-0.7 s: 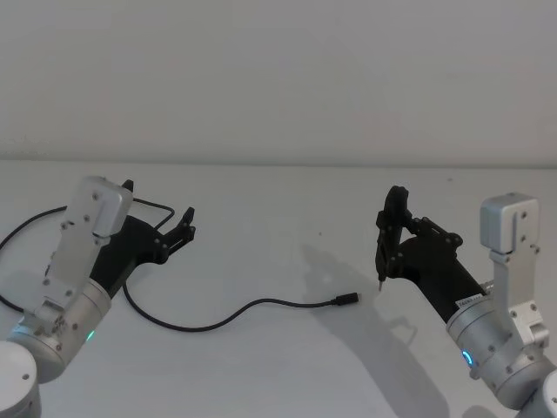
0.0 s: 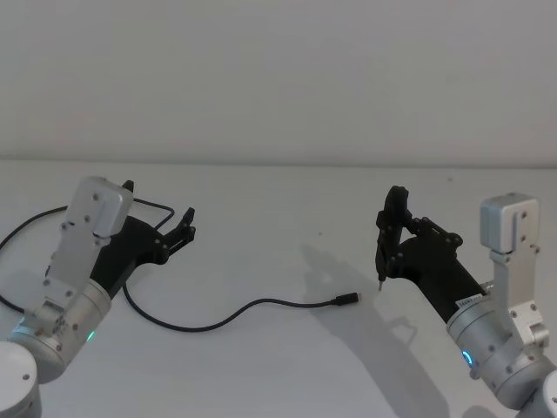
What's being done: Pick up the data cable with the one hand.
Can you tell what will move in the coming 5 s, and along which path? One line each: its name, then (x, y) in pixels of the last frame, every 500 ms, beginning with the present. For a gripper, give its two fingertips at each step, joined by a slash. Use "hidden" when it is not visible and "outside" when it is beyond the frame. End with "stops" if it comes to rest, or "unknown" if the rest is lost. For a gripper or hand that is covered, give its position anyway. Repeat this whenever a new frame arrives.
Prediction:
left gripper: (130, 181)/(191, 209) (148, 189)/(205, 220) (167, 196)/(218, 232) (197, 217)/(237, 258) (224, 239)/(252, 286) (240, 253)/(263, 301) (248, 262)/(270, 308) (257, 274)/(276, 314) (263, 285)/(273, 307) (266, 291)/(269, 299) (269, 282)/(269, 288)

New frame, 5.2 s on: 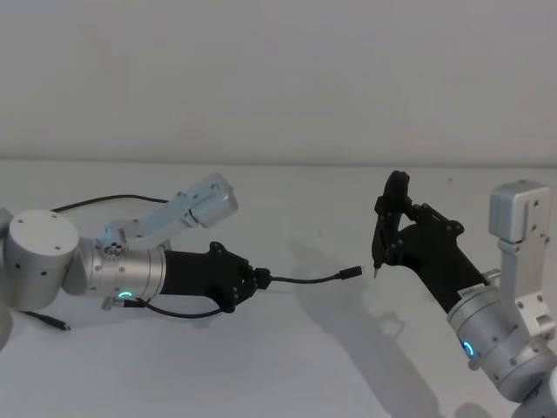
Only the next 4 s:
black screwdriver: (386, 223) (384, 212) (383, 205) (382, 202) stops
left gripper: (270, 276)/(270, 281) (270, 268)/(270, 273) (270, 266)/(270, 271) (270, 264)/(270, 269) stops
right gripper: (381, 199)/(403, 198) (381, 188)/(403, 186) (380, 182)/(402, 180) (379, 178)/(401, 177) stops

